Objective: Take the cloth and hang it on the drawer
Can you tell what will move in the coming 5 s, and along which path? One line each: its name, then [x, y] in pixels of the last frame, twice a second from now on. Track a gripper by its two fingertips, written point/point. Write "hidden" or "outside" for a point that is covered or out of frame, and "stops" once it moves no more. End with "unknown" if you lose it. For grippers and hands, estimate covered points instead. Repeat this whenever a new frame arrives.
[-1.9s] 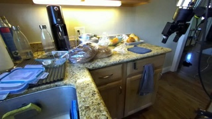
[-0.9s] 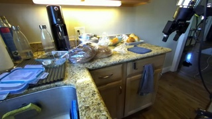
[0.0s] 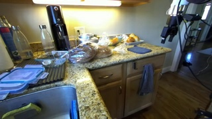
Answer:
gripper: [170, 41]/[163, 43] [165, 42]/[158, 44] [165, 42]/[158, 44] [162, 41]/[156, 42] [156, 42]/[151, 45] [153, 45]/[148, 47] [152, 44]/[147, 46] [150, 44]/[144, 46] [147, 45]/[141, 46] [145, 46]/[138, 47] [143, 48]/[137, 49]

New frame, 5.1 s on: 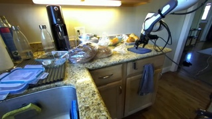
blue cloth pot holder: [139, 50] [139, 50] [140, 50] [140, 50] [141, 52] [144, 56] [145, 57] [146, 61] [149, 66] [152, 72] [154, 77]
gripper: [143, 48]/[137, 49] [143, 48]/[137, 49] [140, 48]/[138, 49] [139, 48]/[139, 48] [141, 48]/[141, 48] [142, 51]/[142, 52] [143, 52]/[142, 52] [143, 54]/[142, 55] [144, 59]/[143, 60] [146, 64]/[146, 65] [149, 71]/[149, 71]

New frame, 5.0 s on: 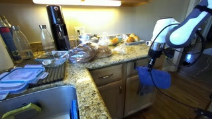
blue cloth pot holder: [154, 77] [153, 78] [150, 77] [149, 78] [149, 81] [148, 82] [146, 80] [147, 80] [147, 80] [148, 81] [149, 81]
gripper: [149, 71]/[149, 71] [149, 72]/[149, 73] [146, 71]/[146, 71] [145, 72]/[145, 72] [146, 75]/[145, 75] [145, 76]/[145, 76] [143, 73]/[143, 74] [145, 73]/[145, 73] [145, 73]/[144, 74] [146, 74]/[146, 74] [147, 74]/[146, 74]

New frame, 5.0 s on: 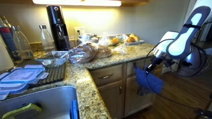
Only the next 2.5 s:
blue cloth pot holder: [149, 81] [144, 82] [139, 83] [135, 84] [134, 84] [133, 84]

